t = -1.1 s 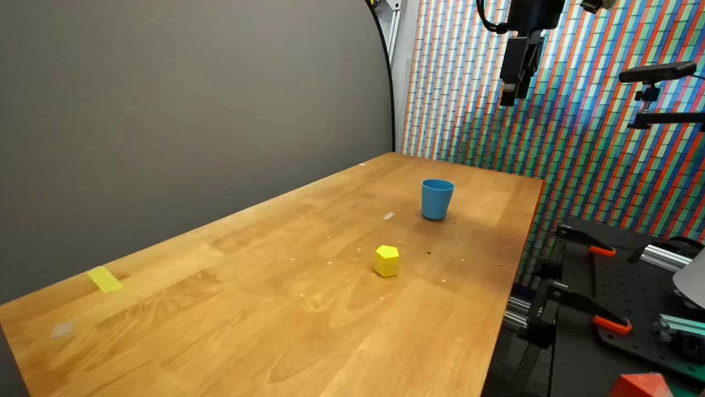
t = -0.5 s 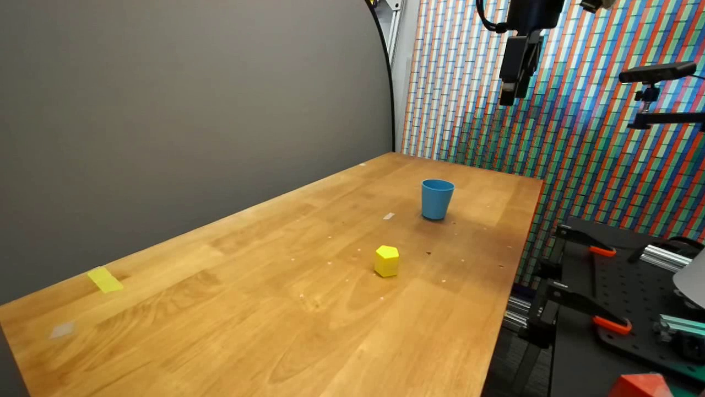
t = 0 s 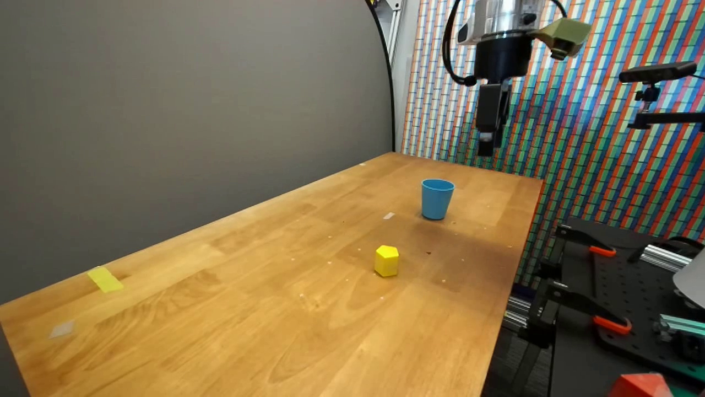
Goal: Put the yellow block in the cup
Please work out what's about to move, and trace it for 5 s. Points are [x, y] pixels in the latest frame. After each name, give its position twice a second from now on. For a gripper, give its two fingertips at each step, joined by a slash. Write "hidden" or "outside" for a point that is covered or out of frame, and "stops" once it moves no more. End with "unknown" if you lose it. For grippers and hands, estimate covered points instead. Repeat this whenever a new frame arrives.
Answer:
yellow block: [387, 260] [387, 260] [387, 260] [388, 257] [401, 236] [436, 176] [446, 163] [443, 172] hidden hidden hidden
gripper: [493, 147]/[485, 156] [441, 198]/[433, 216] [412, 228]/[399, 255] [394, 248]/[380, 272] [400, 239]/[390, 251] [442, 173]/[430, 180] [462, 154]/[447, 160] [446, 177]/[432, 182] [442, 176]/[429, 182] [444, 171]/[424, 178] [439, 160]/[412, 171]

